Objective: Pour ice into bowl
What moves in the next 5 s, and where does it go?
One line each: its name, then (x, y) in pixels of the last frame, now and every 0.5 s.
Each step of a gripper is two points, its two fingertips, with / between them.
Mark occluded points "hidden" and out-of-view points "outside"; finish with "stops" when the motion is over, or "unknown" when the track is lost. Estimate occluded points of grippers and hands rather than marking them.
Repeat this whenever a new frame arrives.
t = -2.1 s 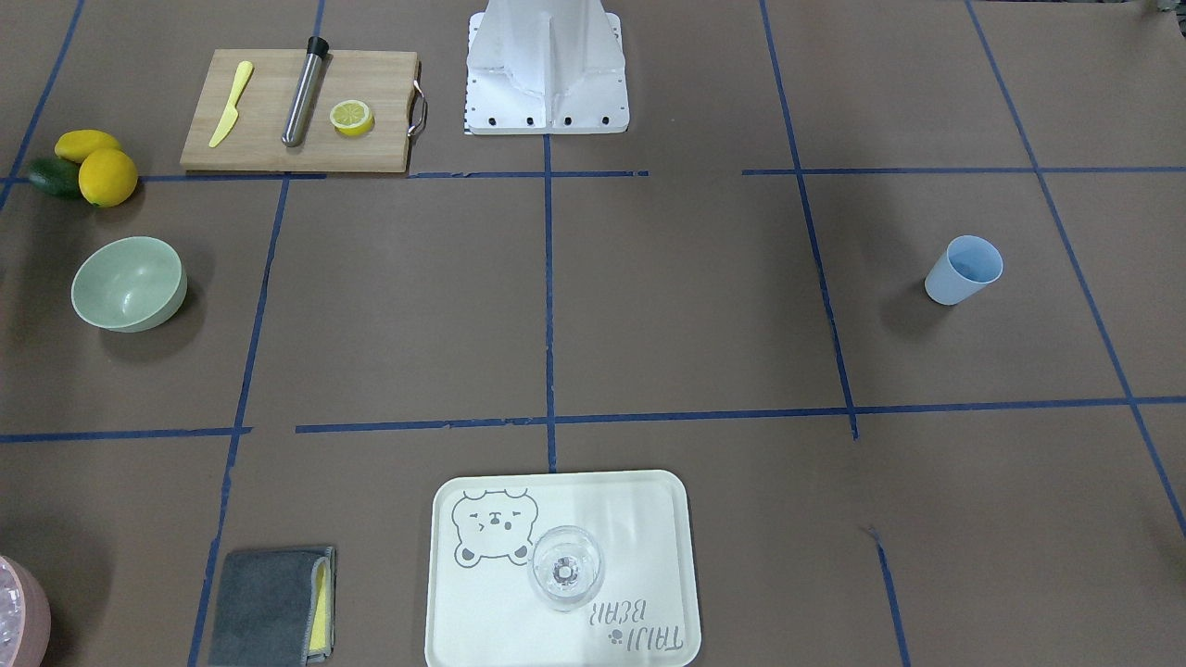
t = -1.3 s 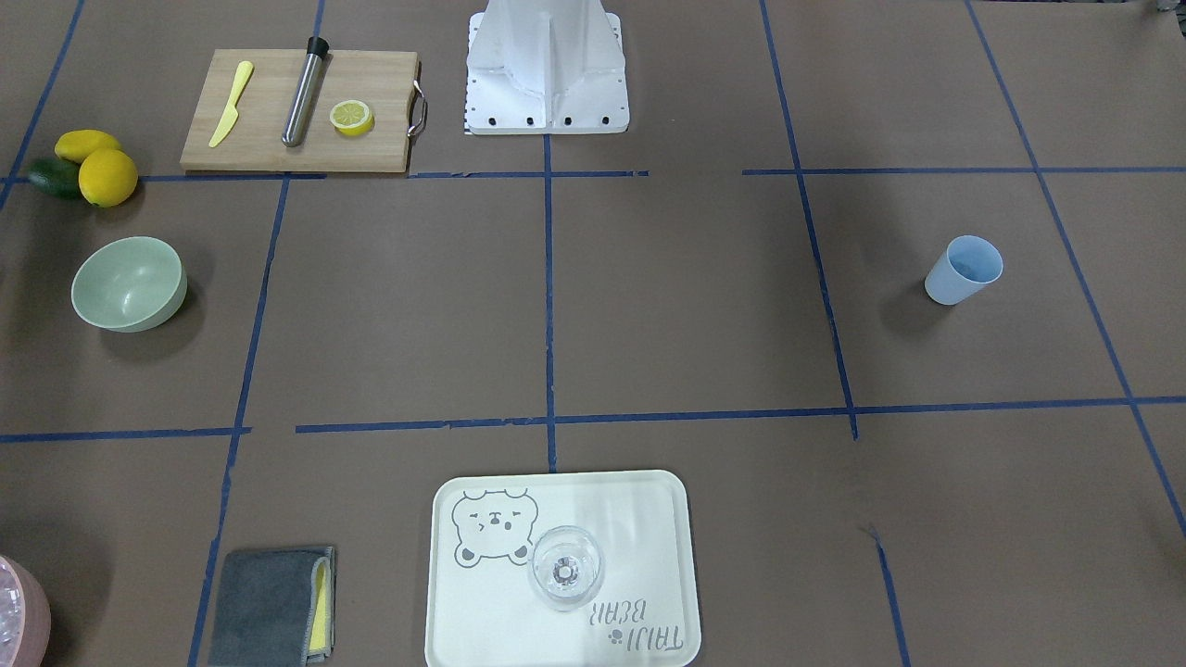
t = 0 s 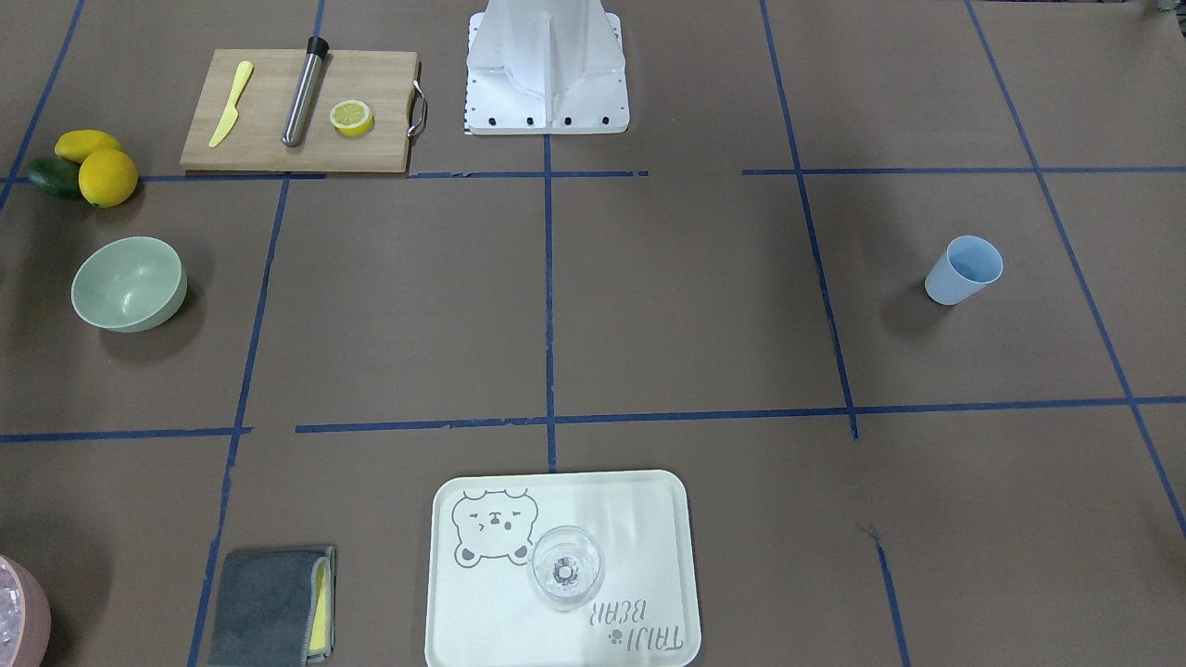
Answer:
light green bowl: (130, 283) (130, 283) (130, 283) (130, 283) (130, 283) (130, 283) (161, 278) (234, 274) (353, 271) (491, 269) (630, 267)
robot's left gripper: outside outside outside outside outside outside outside outside outside/(1159, 250) (1167, 293)/(1091, 257) (1088, 287)/(1017, 252)
robot's right gripper: outside outside (33, 285)/outside (92, 293)/(30, 302) (107, 294)/(51, 303) (111, 307)/(87, 311) (143, 291)/(139, 292) (253, 283)/(250, 284) (414, 276)/(410, 276) (539, 257)/(535, 257) (593, 267)/(589, 266)

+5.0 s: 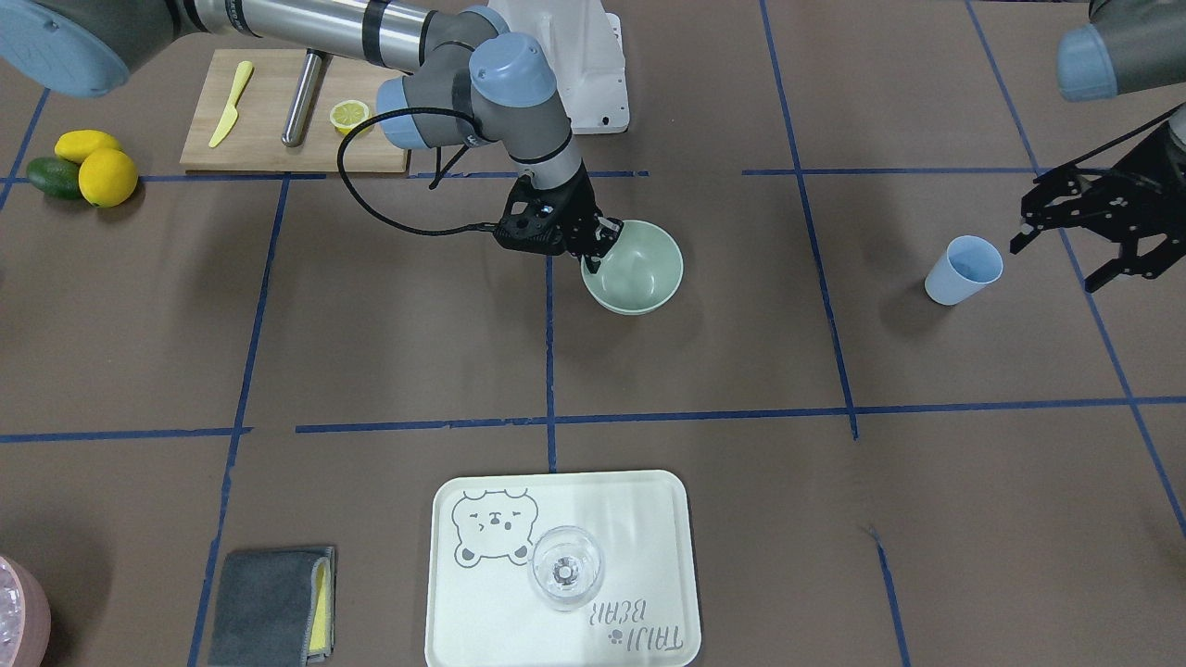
robot's left gripper: (1087, 287)/(1016, 252) (1047, 274)/(976, 253) (1026, 245)/(960, 235) (1014, 232)/(950, 226) (1002, 235)/(943, 234) (993, 252)/(938, 252) (982, 267)/(926, 267) (969, 274)/(912, 273) (976, 285)/(916, 286) (987, 299)/(926, 302) (999, 307)/(941, 311)
robot's right gripper: (593, 267)/(589, 266) (598, 267)/(569, 261) (592, 258)/(532, 246) (586, 261)/(527, 250) (574, 265)/(515, 253) (567, 259)/(508, 249) stops

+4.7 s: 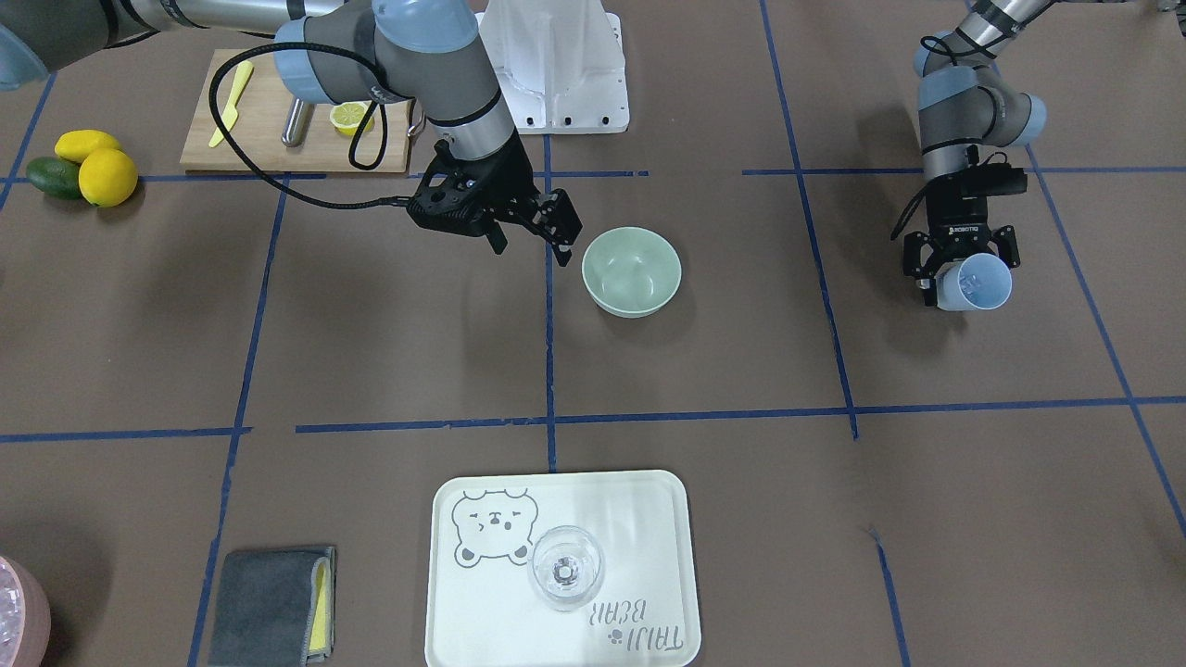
light blue cup: (973, 283) (975, 288) (963, 283) (926, 270) (840, 253) (777, 248) (751, 255) (726, 261) (708, 260) stops
ice cubes: hidden (969, 291) (959, 286) (923, 274) (838, 259) hidden hidden hidden hidden hidden hidden
robot's left gripper: (994, 303)/(933, 307) (994, 311)/(946, 314) (982, 310)/(937, 309) (946, 304)/(897, 299) (846, 281)/(798, 266) (773, 284)/(727, 268) (747, 293)/(711, 283) (728, 290)/(706, 284) (697, 288)/(692, 285) (691, 284)/(703, 284) (689, 275)/(708, 274)
robot's right gripper: (563, 260)/(504, 250) (564, 260)/(504, 249) (563, 262)/(504, 252) (554, 259)/(495, 249) (525, 261)/(467, 250) (495, 274)/(438, 261) (448, 283)/(393, 267) (399, 289)/(346, 269) (389, 293)/(337, 272) (369, 305)/(317, 283) (364, 308)/(312, 286)

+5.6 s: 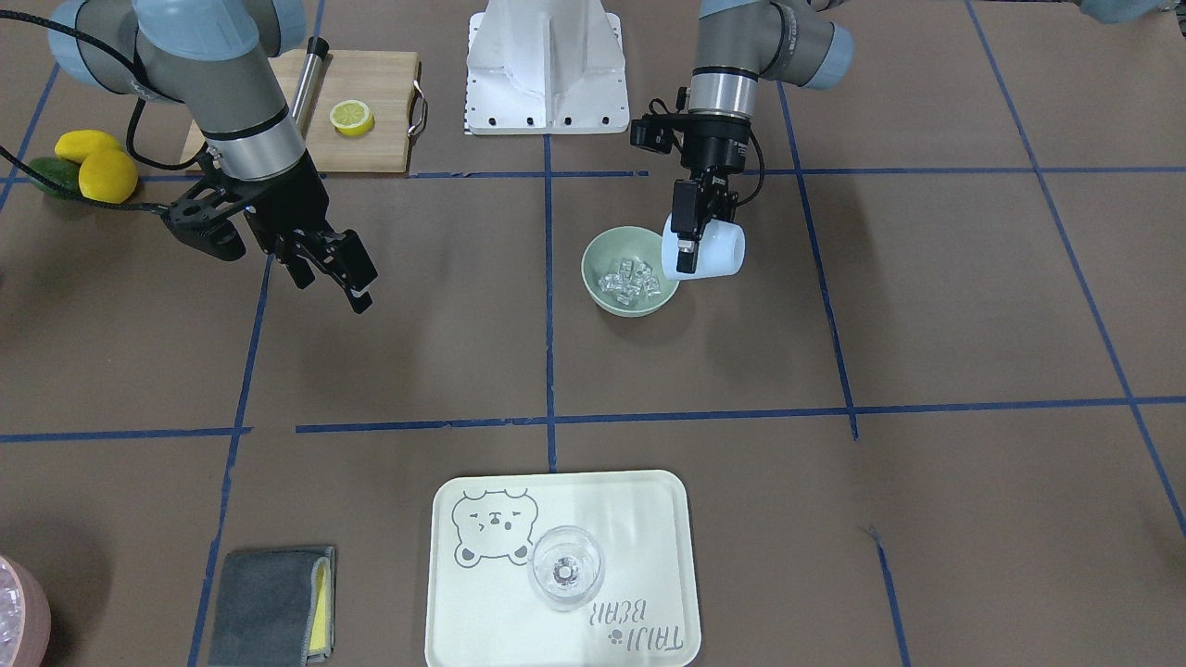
light blue cup: (704, 250) (732, 249) (759, 249) (792, 248) (835, 247) (885, 245) (935, 243) (951, 248) (963, 253) (968, 257) (973, 259)
robot's left gripper: (688, 273)/(702, 272) (718, 278)/(707, 272) (775, 276)/(736, 269) (822, 274)/(773, 273) (872, 271)/(822, 275) (923, 262)/(876, 270) (964, 263)/(920, 273) (978, 270)/(937, 279) (987, 274)/(947, 284) (995, 277)/(956, 288) (997, 278)/(957, 289)

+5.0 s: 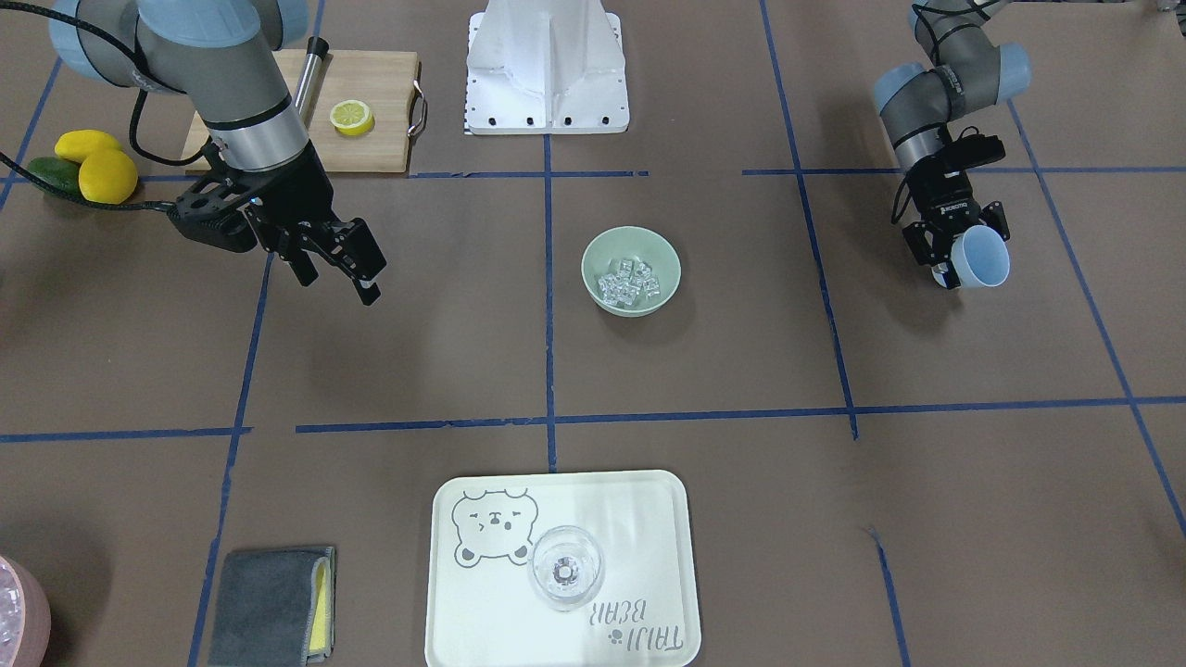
robot's left gripper: (997, 278)/(957, 289) (997, 275)/(951, 287) (996, 265)/(940, 280) (1003, 249)/(943, 260) (981, 237)/(921, 236) (982, 216)/(922, 204) (1016, 186)/(959, 161) (1085, 173)/(1026, 146) (1143, 202)/(1077, 176) outside/(1165, 234) outside/(1184, 254)
robot's right gripper: (372, 300)/(315, 283) (373, 298)/(315, 282) (372, 298)/(314, 282) (371, 299)/(314, 282) (374, 298)/(316, 282) (374, 298)/(316, 282) (379, 290)/(321, 275) (410, 266)/(351, 254) (476, 234)/(416, 228) (571, 224)/(510, 221) (618, 256)/(557, 250)

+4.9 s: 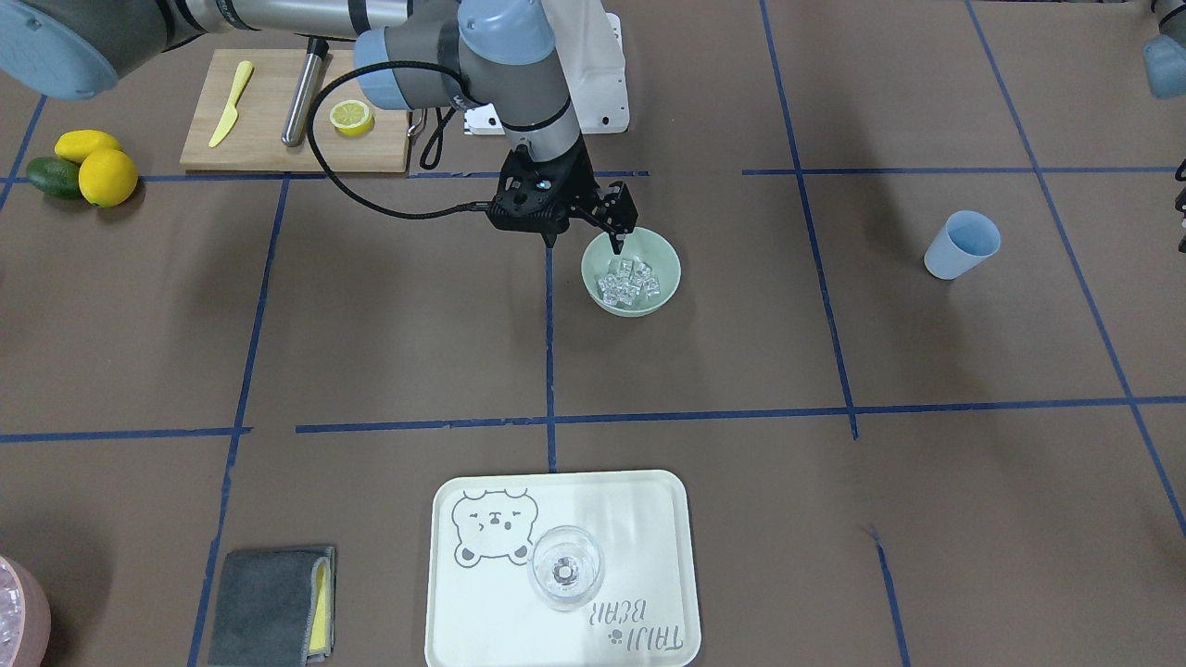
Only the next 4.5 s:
light green bowl: (632, 271) (629, 268) (626, 264) (623, 261) (473, 263) (314, 264) (178, 267) (165, 278) (156, 288) (157, 294)
ice cubes: (628, 282) (626, 279) (623, 277) (621, 274) (478, 275) (326, 276) (196, 278) (185, 289) (176, 299) (175, 304)
robot's right gripper: (616, 248)/(554, 243) (618, 274)/(559, 264) (600, 272)/(572, 266) (580, 255)/(577, 254) (433, 223)/(429, 222) (242, 256)/(238, 256) (135, 272)/(132, 272) (119, 286)/(116, 286) (120, 294)/(117, 294) (118, 299)/(84, 298)

